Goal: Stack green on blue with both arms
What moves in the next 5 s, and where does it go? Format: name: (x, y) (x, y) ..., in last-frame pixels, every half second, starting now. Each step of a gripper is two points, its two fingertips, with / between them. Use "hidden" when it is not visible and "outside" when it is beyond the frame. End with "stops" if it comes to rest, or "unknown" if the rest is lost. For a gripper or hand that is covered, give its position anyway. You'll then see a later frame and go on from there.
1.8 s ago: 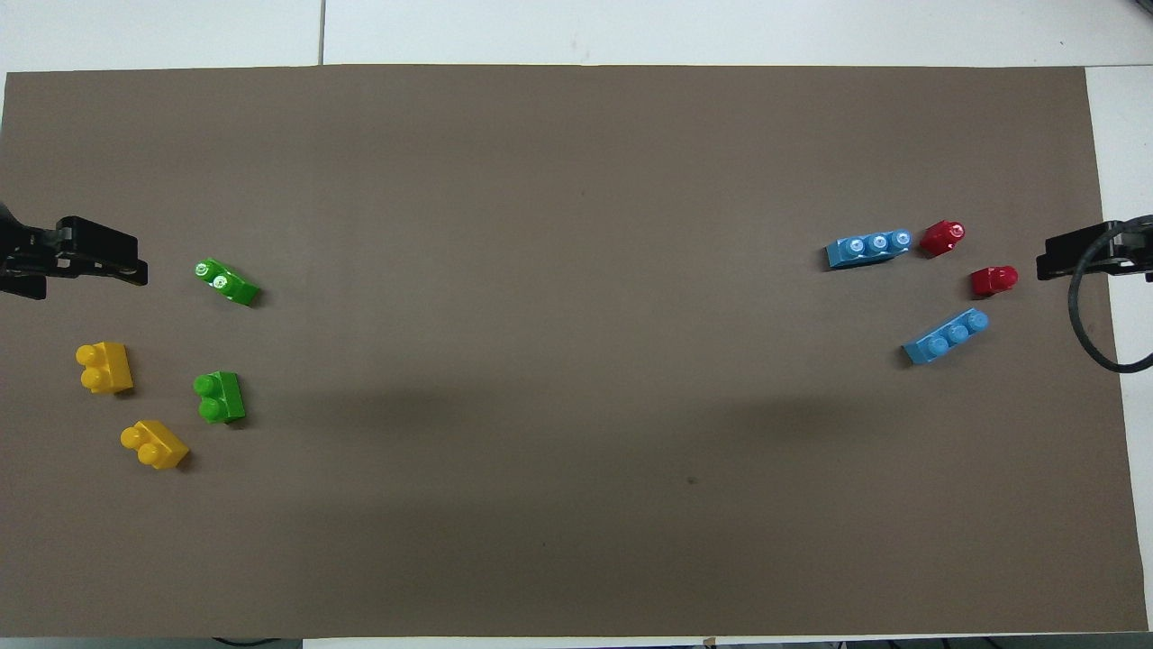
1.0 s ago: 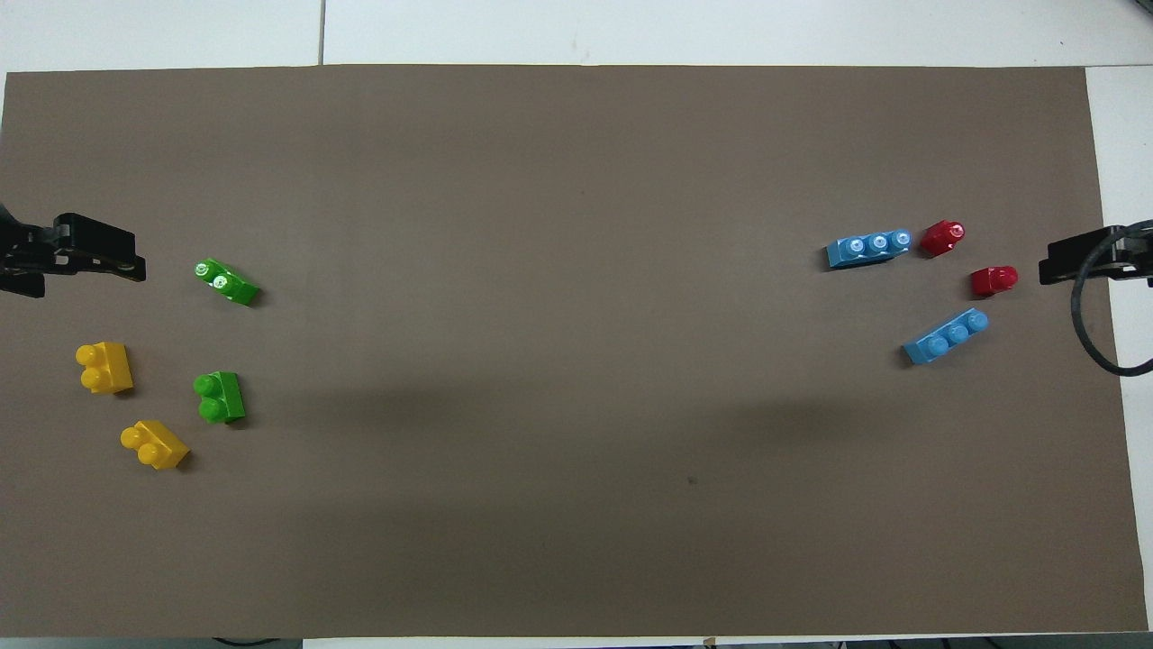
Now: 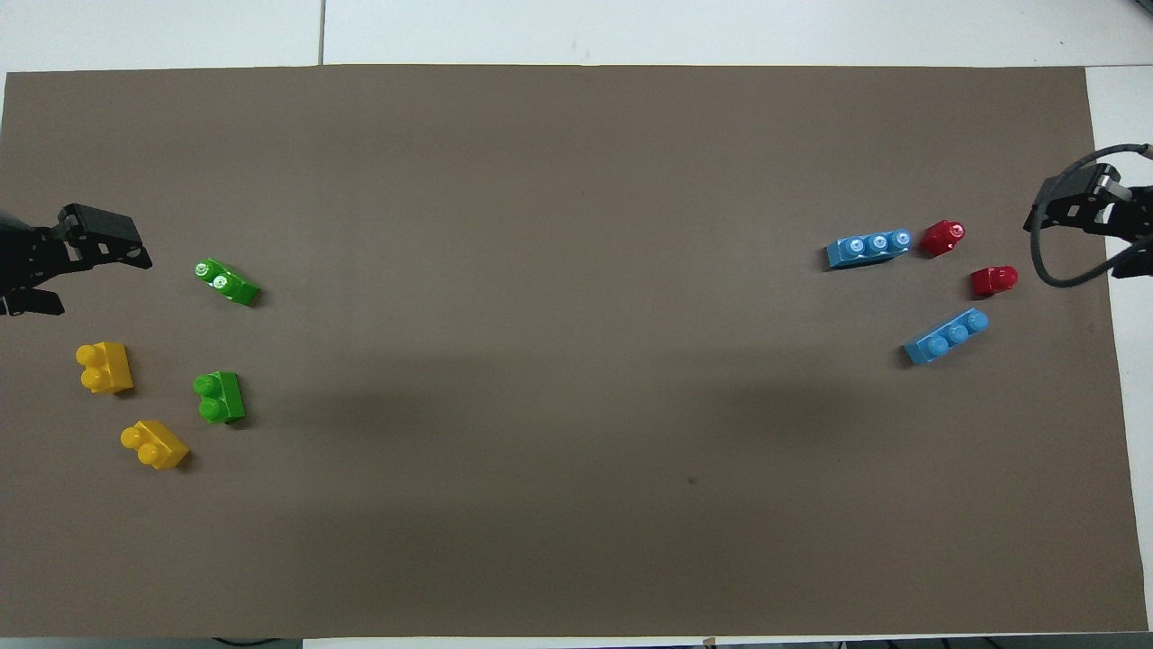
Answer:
long blue brick: (868, 249) (868, 249) (868, 249) (868, 249) (868, 249) (868, 249) (869, 247) (869, 244) (867, 240) (787, 210) (676, 246)
robot's left gripper: (136, 262)/(59, 310) (147, 266)/(86, 323) (177, 262)/(127, 320) (180, 252)/(143, 312) (205, 244)/(176, 302) (225, 244)/(197, 300) (231, 242)/(201, 297) (223, 238)/(192, 292) (221, 243)/(190, 296) (227, 248)/(195, 301) (223, 266)/(208, 290)
robot's right gripper: (1052, 268)/(998, 205) (984, 249)/(954, 183) (968, 244)/(949, 182) (940, 243)/(929, 182) (912, 251)/(902, 192) (896, 265)/(884, 207) (898, 269)/(887, 213) (891, 250)/(888, 228) (891, 246)/(887, 224) (809, 219)/(806, 195) (686, 262)/(681, 237)

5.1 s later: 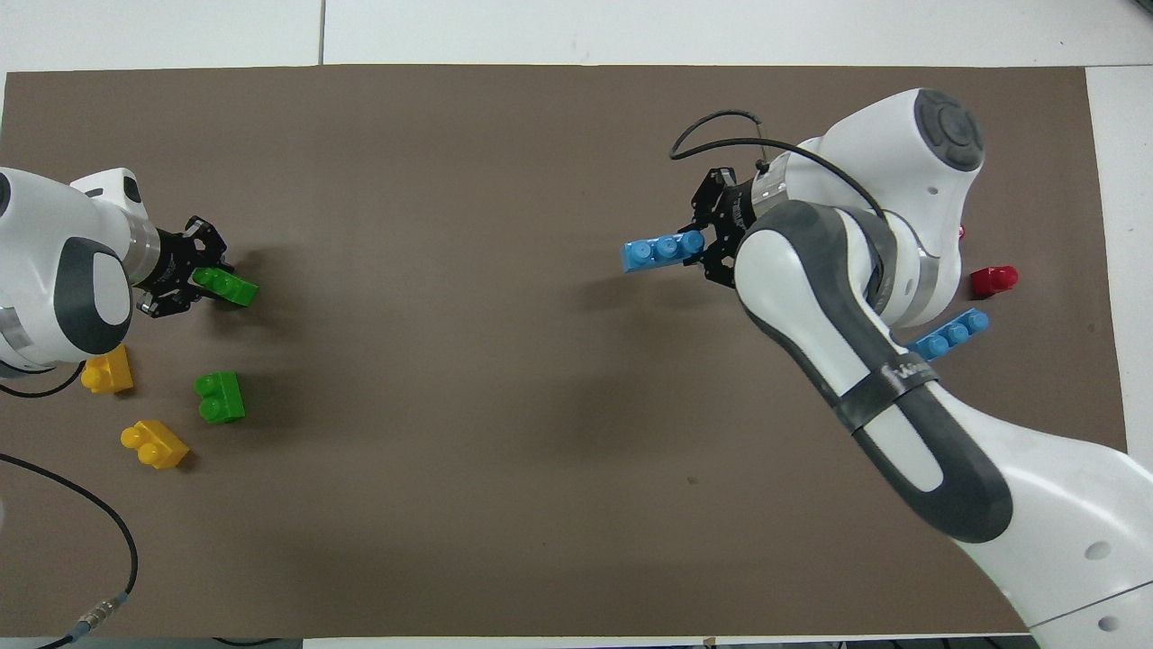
green brick: (225, 285) (233, 278) (282, 267) (407, 281) (514, 314) (560, 326) (578, 321) (586, 318) stops
long blue brick: (663, 251) (620, 289) (603, 308) (602, 316) stops
robot's left gripper: (222, 268)/(210, 287) (230, 265)/(218, 285) (299, 246)/(292, 270) (417, 268)/(415, 294) (505, 308)/(507, 334) (541, 316)/(545, 341) (563, 310)/(568, 334) (566, 306)/(570, 330) stops
robot's right gripper: (673, 272)/(668, 248) (634, 310)/(632, 286) (628, 323)/(627, 299) (624, 333)/(624, 310) stops

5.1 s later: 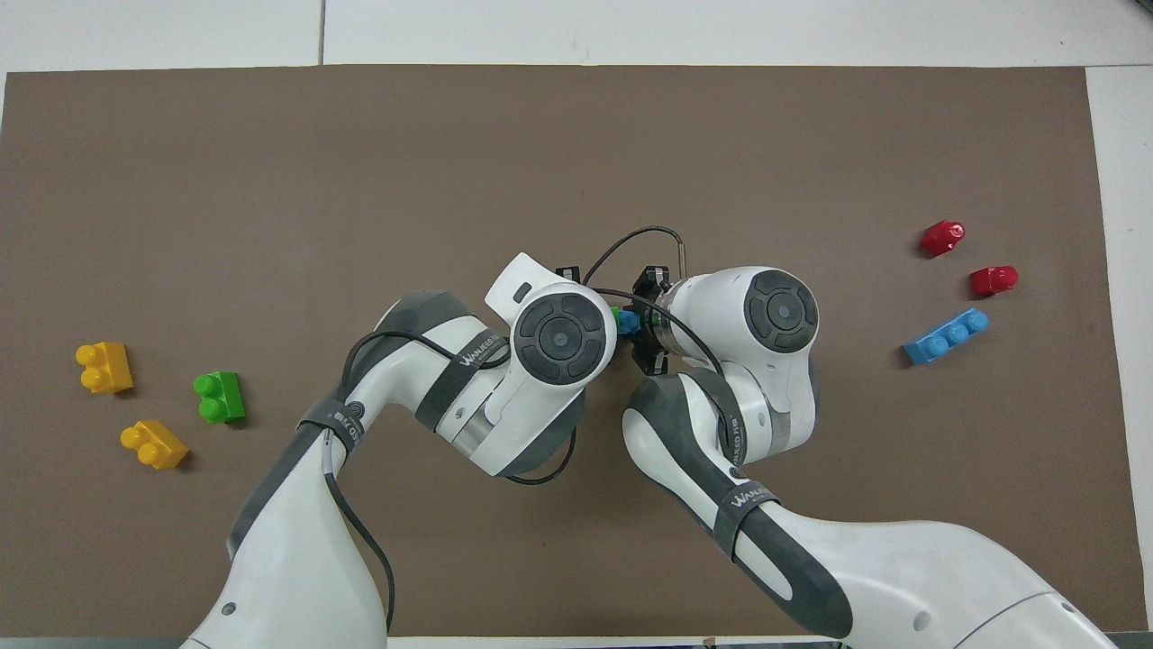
robot's left gripper: (572, 308)/(575, 332) (572, 309)/(575, 332) (565, 293)/(570, 356) (564, 285)/(562, 349) (536, 270)/(511, 333) (518, 274)/(475, 325) (456, 275)/(396, 310) (344, 282)/(271, 305) (202, 296)/(118, 308) (151, 283)/(59, 294) (155, 281)/(63, 291)
robot's right gripper: (629, 332)/(630, 310) (629, 332)/(629, 309) (635, 335)/(636, 302) (649, 331)/(652, 279) (721, 297)/(722, 238) (811, 280)/(790, 212) (904, 268)/(849, 220) (991, 285)/(909, 262) (1092, 297)/(991, 301) (1104, 297)/(1002, 301) (1106, 296)/(1005, 300)

